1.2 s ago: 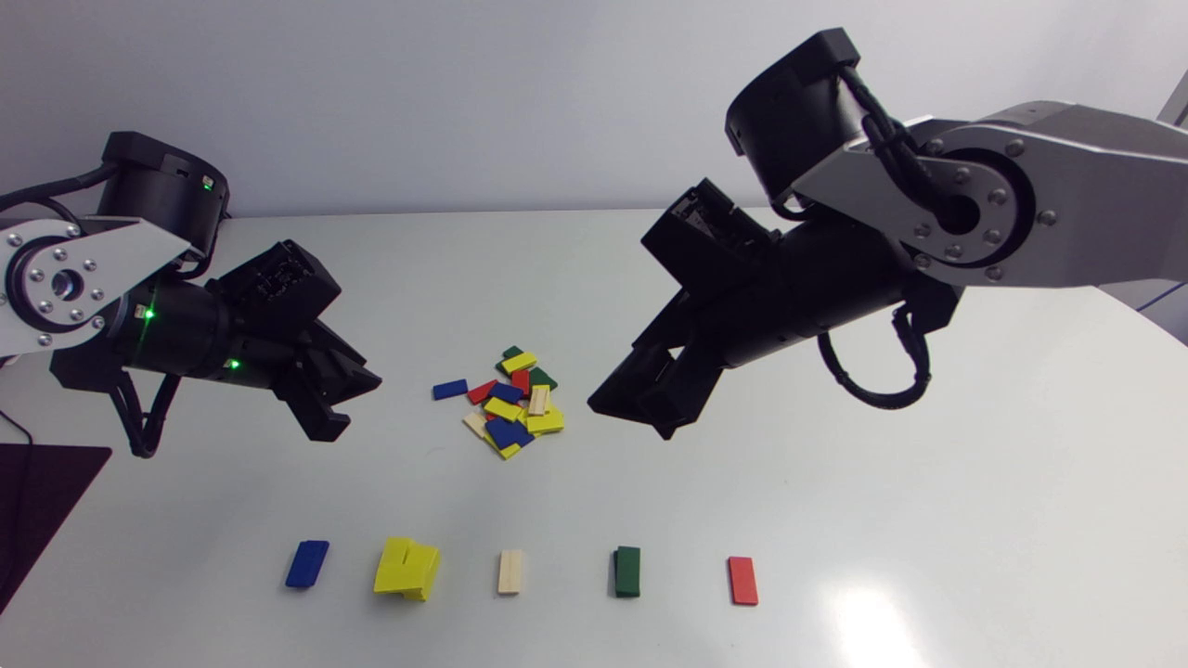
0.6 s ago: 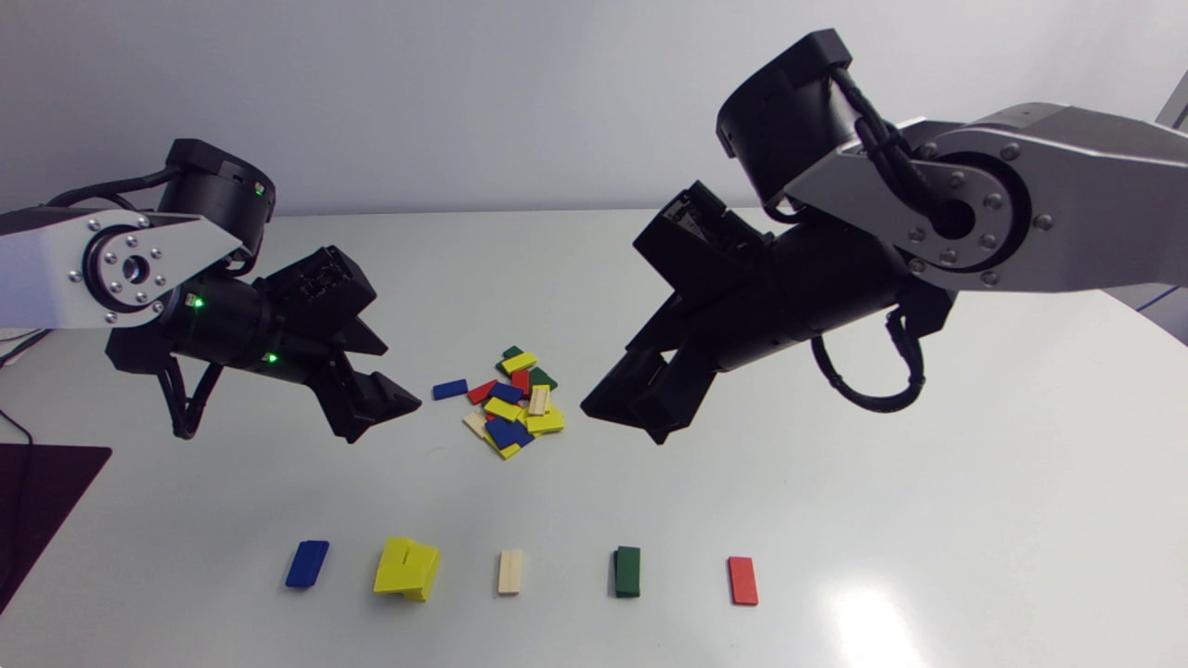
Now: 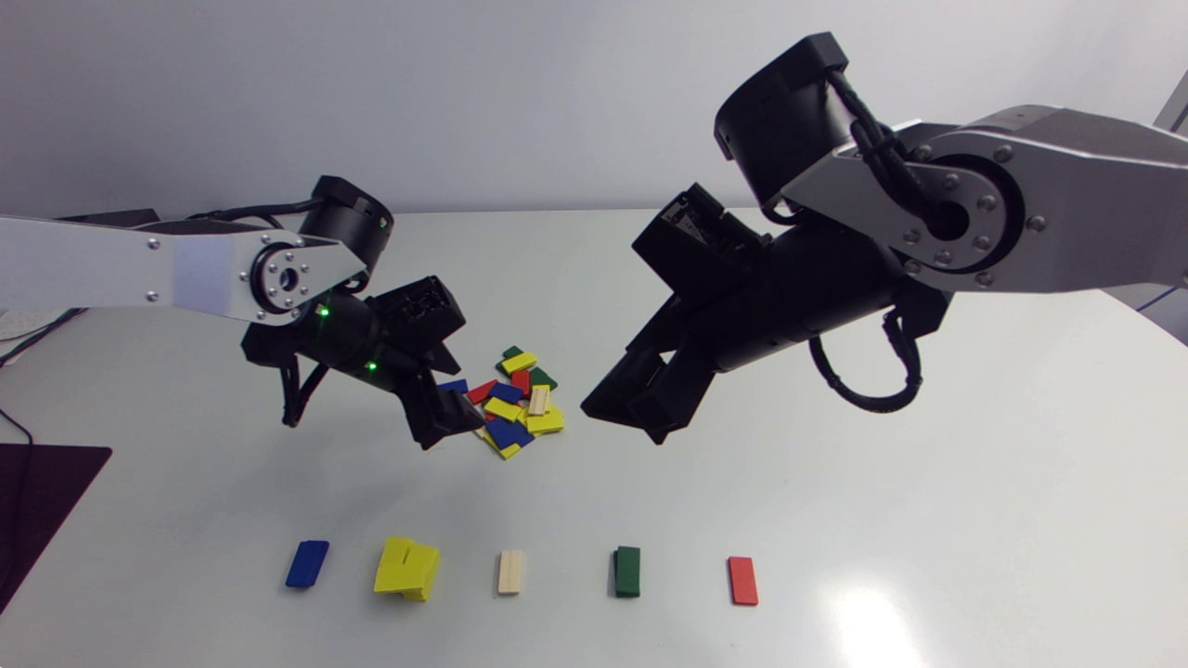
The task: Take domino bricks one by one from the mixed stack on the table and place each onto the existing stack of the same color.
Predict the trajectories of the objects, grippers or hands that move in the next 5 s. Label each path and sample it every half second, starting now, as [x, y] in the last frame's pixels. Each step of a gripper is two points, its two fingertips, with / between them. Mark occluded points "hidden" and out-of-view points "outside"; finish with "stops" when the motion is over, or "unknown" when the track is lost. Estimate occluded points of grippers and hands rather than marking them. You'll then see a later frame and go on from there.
blue domino brick: [501, 432] hidden hidden hidden hidden hidden hidden hidden hidden [421, 427] [362, 467]
left gripper: [486, 421]/[460, 369] [503, 434]/[479, 385] [515, 445]/[493, 399] [513, 452]/[490, 406] [514, 454]/[492, 410] [512, 450]/[492, 413] [511, 446]/[493, 418] [512, 445]/[495, 419] [510, 443]/[493, 416] [458, 443]/[444, 410] [365, 486]/[356, 447]

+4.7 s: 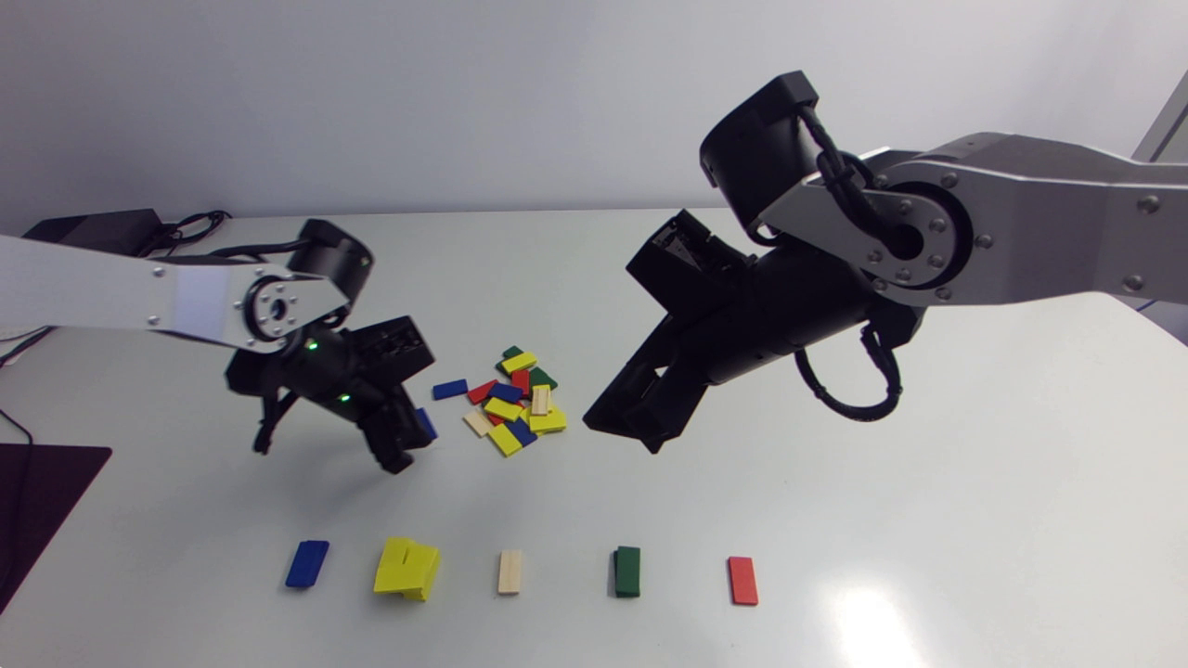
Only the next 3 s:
blue domino brick: [421, 427] [323, 494] [296, 528] [288, 552] [295, 561] stops
left gripper: [425, 443]/[412, 408] [325, 514]/[319, 473] [296, 551]/[301, 505] [286, 576]/[297, 528] [293, 585]/[303, 537] [295, 591]/[307, 530] [293, 596]/[308, 521]

